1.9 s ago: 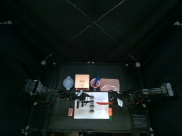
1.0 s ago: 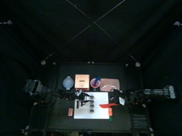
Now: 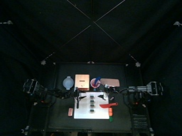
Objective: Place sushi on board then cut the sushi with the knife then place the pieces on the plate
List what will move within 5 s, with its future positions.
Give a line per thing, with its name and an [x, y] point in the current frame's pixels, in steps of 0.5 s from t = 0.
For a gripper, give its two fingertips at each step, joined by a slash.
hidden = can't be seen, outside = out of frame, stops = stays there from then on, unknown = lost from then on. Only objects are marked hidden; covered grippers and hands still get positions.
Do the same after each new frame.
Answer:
sushi roll piece: [92, 97] [92, 97] [92, 97] [93, 96] [99, 93] [104, 88] [105, 87] stops
right gripper: [98, 96]/[99, 92] [91, 98]/[93, 94] [90, 99]/[91, 95] [91, 98]/[92, 95] [97, 94]/[98, 92] [102, 89]/[103, 87] [104, 88]/[105, 85] [99, 94]/[100, 91] [94, 100]/[94, 96] [92, 102]/[93, 98] [92, 102]/[92, 99]

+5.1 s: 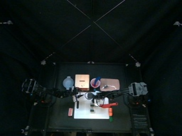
sushi roll piece: [93, 101] [103, 93] [110, 87] [111, 87] stops
sushi roll piece: [92, 106] [92, 106] [92, 106] [92, 106] [92, 106] [92, 106] [92, 106] [92, 106] [92, 106] [93, 105] [99, 98]
right gripper: [92, 102]/[92, 99] [101, 94]/[102, 91] [109, 88]/[110, 85] [109, 88]/[110, 85] [109, 88]/[111, 85] [107, 91]/[108, 87] [103, 94]/[104, 90] [95, 104]/[95, 100] [91, 108]/[91, 104] [92, 106]/[92, 103] [98, 99]/[98, 96]

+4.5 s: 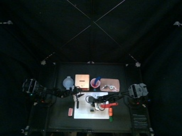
sushi roll piece: [93, 105] [99, 98] [106, 90] [111, 84] stops
sushi roll piece: [92, 110] [92, 110] [92, 110] [92, 110] [92, 110] [92, 110] [92, 110] [94, 109] [104, 94] [113, 86] [115, 86]
right gripper: [92, 106]/[92, 103] [98, 99]/[98, 96] [104, 91]/[105, 88] [107, 87]/[109, 84] [101, 100]/[102, 95] [94, 108]/[94, 104] [91, 113]/[91, 108] [92, 110]/[92, 107] [102, 95]/[103, 93] [111, 87]/[112, 84] [114, 87]/[115, 84]

